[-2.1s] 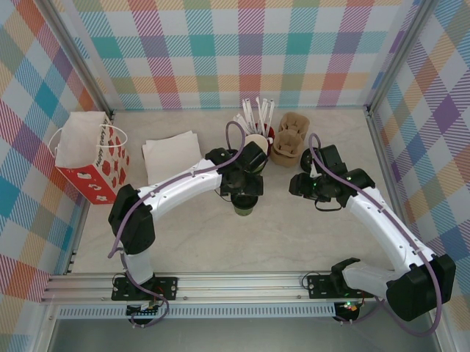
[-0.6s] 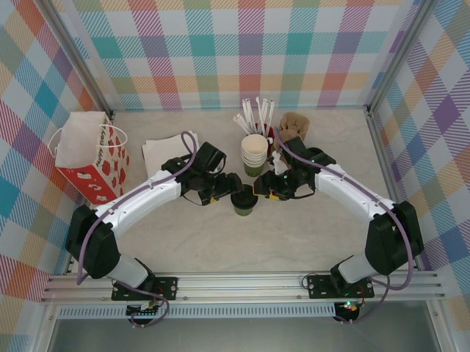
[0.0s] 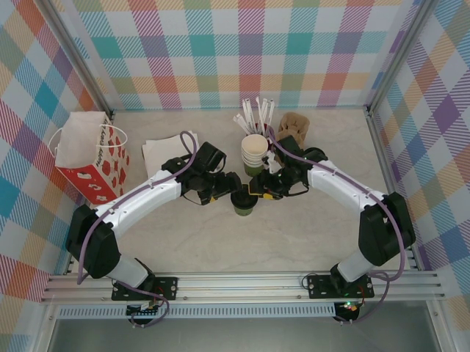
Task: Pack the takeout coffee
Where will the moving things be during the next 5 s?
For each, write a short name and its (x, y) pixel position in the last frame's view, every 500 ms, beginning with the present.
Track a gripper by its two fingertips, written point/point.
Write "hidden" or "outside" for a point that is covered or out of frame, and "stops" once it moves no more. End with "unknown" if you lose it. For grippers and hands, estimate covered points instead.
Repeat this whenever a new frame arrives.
robot's left gripper: (217, 197)/(237, 188) (215, 196)/(236, 187) (219, 200)/(236, 191) (227, 199)/(243, 190) (230, 199)/(246, 189) (228, 199)/(245, 189) stops

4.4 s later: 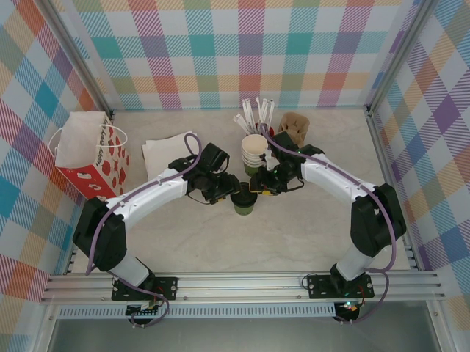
robot's left gripper: (225, 196)/(237, 190) (225, 198)/(236, 193) (226, 199)/(236, 194) (227, 199)/(237, 193) (221, 193)/(236, 186) (197, 184)/(217, 174) (179, 188)/(202, 177) (174, 191)/(198, 179) stops
robot's right gripper: (251, 191)/(258, 193) (251, 191)/(258, 193) (251, 192)/(259, 194) (251, 192)/(259, 194) (249, 187)/(261, 189) (246, 188)/(270, 188) (242, 202)/(267, 194) (233, 204)/(257, 193) (234, 203)/(258, 191) (234, 206)/(257, 193) (235, 206)/(255, 195)

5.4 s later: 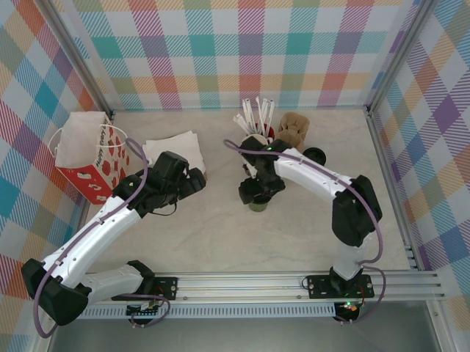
green cup with black lid: (258, 196) (298, 188) (307, 187) stops
red and white paper bag: (93, 158) (93, 158) (93, 158) (93, 158) (93, 158) (93, 158) (93, 158) (92, 158) (90, 158) (108, 152) (143, 168)
robot's left gripper: (172, 192)/(198, 180) (172, 193)/(198, 180) (172, 193)/(198, 180) (173, 192)/(199, 180) (143, 157)/(172, 145) (80, 141)/(111, 127) (71, 141)/(97, 126) (92, 141)/(103, 134) (93, 138)/(95, 137) (109, 129)/(110, 129) (145, 150)/(145, 150)
robot's right gripper: (249, 200)/(270, 192) (289, 187)/(310, 185) (297, 189)/(321, 188) (301, 186)/(328, 185) (301, 173)/(328, 172) (294, 177)/(319, 176) stops

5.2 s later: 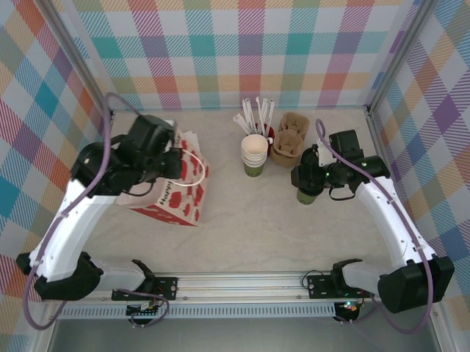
red and white paper bag: (162, 178) (209, 196) (214, 195) (220, 194) stops
brown pulp cup carrier: (291, 135) (291, 135) (291, 135) (291, 135) (291, 135) (291, 135) (290, 136) (289, 137) (289, 136) (290, 129) (292, 121)
robot's left gripper: (174, 158)/(174, 158) (218, 172)/(218, 172) (230, 177)/(237, 178) (219, 161)/(242, 165) (175, 156)/(209, 157) (166, 155)/(200, 155) (168, 155)/(202, 154) (168, 155)/(202, 154) (168, 155)/(202, 154) (167, 155)/(201, 154) (160, 171)/(194, 169)
robot's right gripper: (295, 178)/(320, 177) (296, 179)/(321, 178) (296, 171)/(322, 169) (294, 146)/(315, 135) (288, 140)/(305, 129) (284, 140)/(298, 131) (284, 140)/(294, 133) (286, 140)/(293, 134) (288, 138)/(294, 134) (291, 128)/(297, 124) (294, 115)/(301, 111)

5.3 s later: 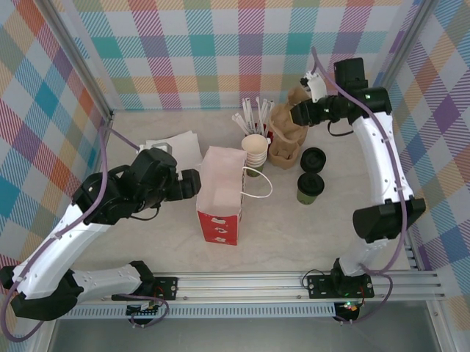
red and white paper bag: (221, 194) (221, 194) (221, 194) (221, 194) (222, 191) (224, 189) (225, 188) (226, 187) stops
brown pulp cup carrier: (292, 117) (259, 139) (224, 164) (221, 172) (222, 177) (224, 179) (226, 181) (227, 182) (230, 188) (231, 192) (231, 193)
robot's left gripper: (164, 182)/(194, 178) (176, 198)/(201, 193) (176, 202)/(199, 196) (174, 204)/(197, 198) (174, 204)/(197, 198) (174, 204)/(197, 198) (174, 204)/(198, 198) (178, 201)/(202, 195) (178, 202)/(202, 195) (178, 201)/(203, 194) (173, 191)/(202, 184)
robot's right gripper: (290, 115)/(297, 113) (252, 142)/(255, 139) (226, 160)/(229, 158) (220, 171)/(224, 169) (223, 176)/(228, 173) (228, 179)/(233, 174) (230, 182)/(236, 176) (230, 185)/(235, 178) (226, 186)/(236, 175) (220, 180)/(234, 164) (222, 167)/(243, 150)

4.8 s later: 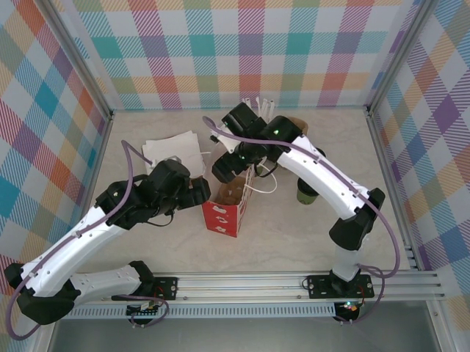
brown pulp cup carrier: (231, 193) (231, 193) (231, 193) (231, 193) (231, 193) (231, 193) (231, 193) (231, 194) (229, 197) (225, 200) (225, 193)
robot's left gripper: (177, 195)/(204, 188) (164, 183)/(195, 176) (165, 174)/(196, 169) (176, 158)/(207, 153) (184, 147)/(214, 146) (200, 137)/(227, 142) (210, 141)/(228, 144) (217, 144)/(223, 145) (216, 147)/(217, 147) (203, 154)/(203, 154) (192, 153)/(193, 151)
robot's right gripper: (219, 173)/(237, 156) (230, 157)/(255, 140) (269, 143)/(297, 137) (305, 151)/(333, 154) (306, 170)/(333, 175) (305, 171)/(332, 176) (305, 173)/(332, 179) (305, 173)/(332, 178) (307, 173)/(334, 178) (307, 174)/(334, 180) (305, 183)/(332, 189)

